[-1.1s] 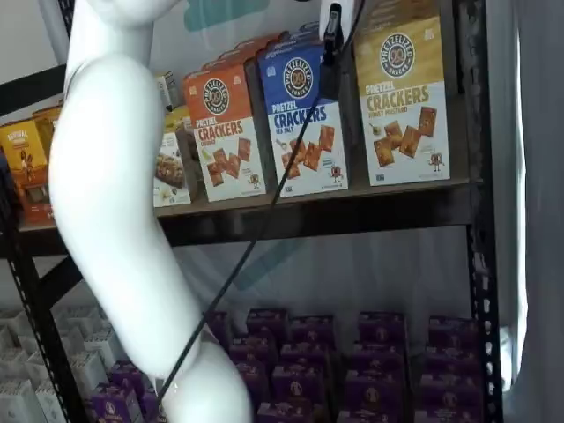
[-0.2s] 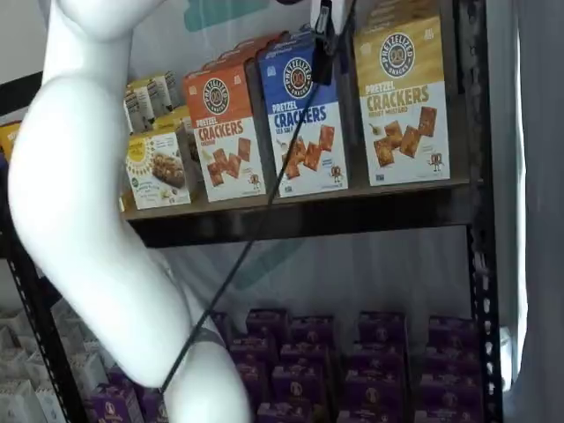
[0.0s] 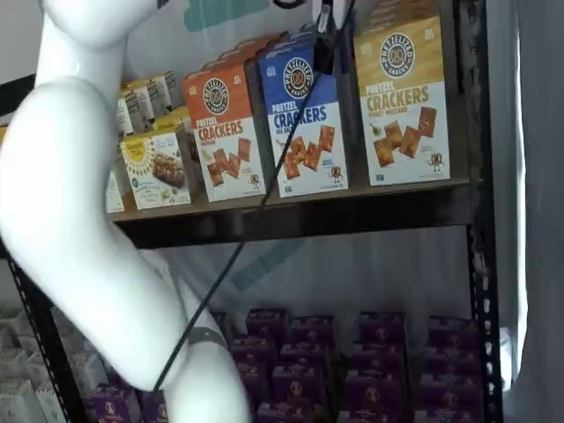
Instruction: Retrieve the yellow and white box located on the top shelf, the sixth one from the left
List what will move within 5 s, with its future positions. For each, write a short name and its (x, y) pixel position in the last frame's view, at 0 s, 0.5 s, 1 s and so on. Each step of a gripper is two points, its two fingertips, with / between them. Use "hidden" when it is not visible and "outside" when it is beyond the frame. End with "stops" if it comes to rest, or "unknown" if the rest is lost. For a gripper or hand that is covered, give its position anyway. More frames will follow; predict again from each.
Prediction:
black two-finger gripper: (323, 72)/(341, 63) (345, 57)/(360, 51) (365, 55)/(376, 48) (373, 59)/(383, 53) (377, 63)/(386, 57) (375, 69)/(385, 62) (374, 71)/(384, 63) (373, 75)/(383, 68) (374, 71)/(382, 66) stops

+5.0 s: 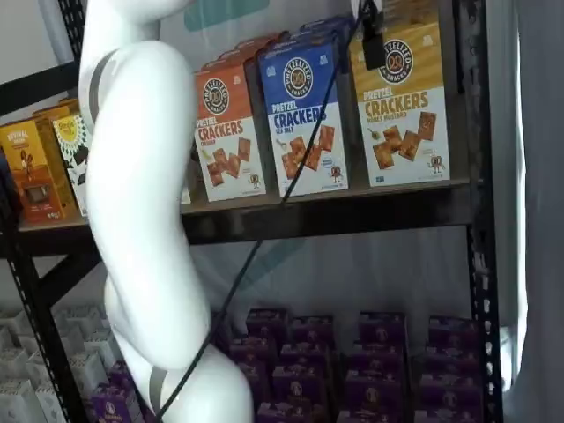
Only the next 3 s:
yellow and white pretzel cracker box: (402, 106) (402, 106) (402, 106) (398, 108) (388, 116) (366, 139) (350, 157)
black two-finger gripper: (375, 68)/(380, 66) (376, 67)/(381, 65) (376, 66)/(381, 64) (373, 66)/(378, 65) (362, 72)/(368, 70) (337, 92)/(346, 88) (320, 109)/(330, 105)

